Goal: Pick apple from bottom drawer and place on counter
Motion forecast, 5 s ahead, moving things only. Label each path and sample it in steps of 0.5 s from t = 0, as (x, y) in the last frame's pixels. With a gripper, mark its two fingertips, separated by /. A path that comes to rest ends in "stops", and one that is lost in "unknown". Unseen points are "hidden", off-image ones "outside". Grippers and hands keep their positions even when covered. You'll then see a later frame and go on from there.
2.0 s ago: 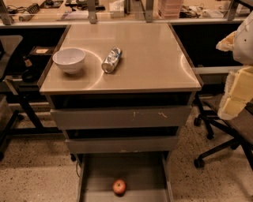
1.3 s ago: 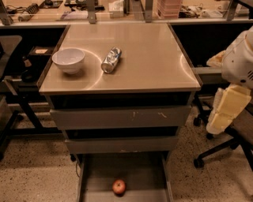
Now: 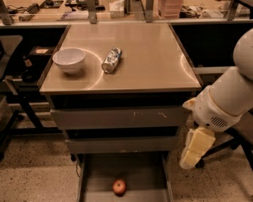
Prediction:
gripper with yellow fingers: (183, 166)/(183, 105) (162, 192)/(160, 132) (153, 200)/(151, 143) (147, 200)/(148, 149) (133, 200)/(140, 164) (129, 200)/(137, 167) (128, 200)/(137, 170) (129, 200)/(140, 171) (132, 200)/(144, 172) (128, 200)/(140, 172) (124, 200)/(136, 173)

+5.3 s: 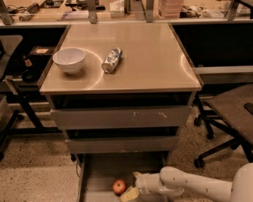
gripper with yellow fingers: (121, 200)/(133, 173) (118, 197)/(131, 171) (115, 195)/(129, 168) (112, 197)/(127, 171) (109, 198)/(126, 171) (108, 198)/(126, 171) (107, 197)/(125, 171) (106, 197)/(125, 171) (106, 197)/(125, 172) (108, 192)/(120, 175) (109, 190)/(117, 177)

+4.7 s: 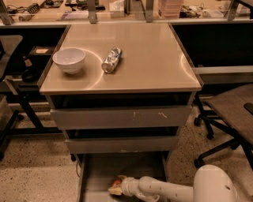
red apple: (118, 187) (118, 187) (118, 187) (120, 186) (121, 185) (123, 182) (125, 178) (126, 174) (128, 171) (130, 167) (133, 163)
gripper with yellow fingers: (109, 191)/(118, 176) (109, 190)/(117, 177) (109, 190)/(117, 178) (110, 188)/(118, 177) (111, 185)/(120, 176) (113, 182)/(121, 173) (115, 178)/(123, 170) (116, 175)/(126, 165) (117, 171)/(128, 161) (119, 167)/(130, 157) (121, 163)/(133, 152)

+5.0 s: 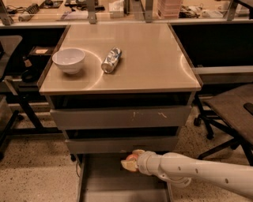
red apple: (133, 163) (136, 160) (138, 157) (141, 152) (143, 147) (144, 137) (146, 126) (147, 115) (148, 106) (150, 94) (155, 74)
gripper with yellow fingers: (121, 163)/(133, 152) (124, 160)/(135, 148) (125, 157)/(138, 145) (127, 153)/(140, 140) (130, 148)/(143, 134) (130, 138)/(144, 123) (131, 128)/(146, 112) (131, 117)/(147, 100) (131, 109)/(148, 91) (133, 96)/(151, 79) (139, 76)/(155, 60)

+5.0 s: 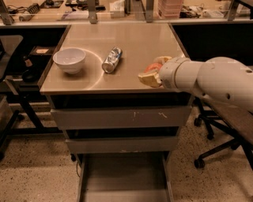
red apple: (155, 74) (157, 64) (156, 60) (154, 58) (151, 57) (147, 57) (144, 58) (143, 59) (143, 59) (144, 59) (145, 60)
gripper with yellow fingers: (139, 76)/(155, 60) (141, 65)/(156, 51) (141, 60)/(155, 47) (140, 57)/(153, 45) (137, 56)/(150, 45) (133, 55)/(146, 44) (130, 56)/(142, 45) (129, 58)/(142, 47) (130, 58)/(142, 47) (129, 59)/(144, 45) (126, 62)/(149, 41)

